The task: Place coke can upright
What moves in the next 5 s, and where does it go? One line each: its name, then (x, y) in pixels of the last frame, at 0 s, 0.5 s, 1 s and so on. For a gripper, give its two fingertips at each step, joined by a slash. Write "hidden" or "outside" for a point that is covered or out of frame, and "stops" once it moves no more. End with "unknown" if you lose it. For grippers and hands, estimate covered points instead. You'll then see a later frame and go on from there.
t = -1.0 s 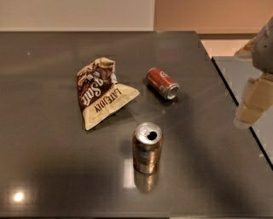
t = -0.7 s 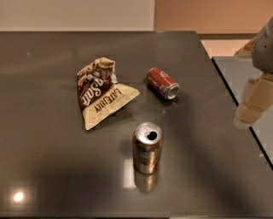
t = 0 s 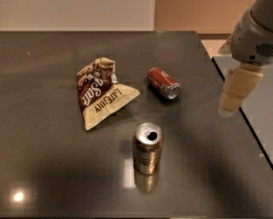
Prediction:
red coke can: (164, 83) (164, 83) (164, 83) (164, 83) (164, 83) (164, 83) (164, 83) (164, 81) (164, 76) (160, 66) (159, 61)
robot gripper: (225, 114)/(220, 52) (199, 98)/(202, 46) (174, 88)/(192, 47) (155, 82)/(186, 50) (143, 78)/(183, 55) (142, 81)/(182, 64) (142, 87)/(178, 73) (150, 86)/(171, 75) (149, 79)/(168, 69) (147, 70)/(160, 59) (147, 64)/(156, 52)

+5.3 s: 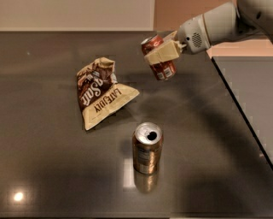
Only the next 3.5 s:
red coke can: (158, 58) (160, 62) (163, 66) (165, 70) (166, 73) (166, 75) (165, 75) (164, 75)
robot gripper: (146, 59)/(154, 47) (150, 63)/(156, 51) (153, 66)/(159, 54) (156, 70)/(162, 58) (157, 74)/(163, 62) (157, 76)/(163, 64) stops

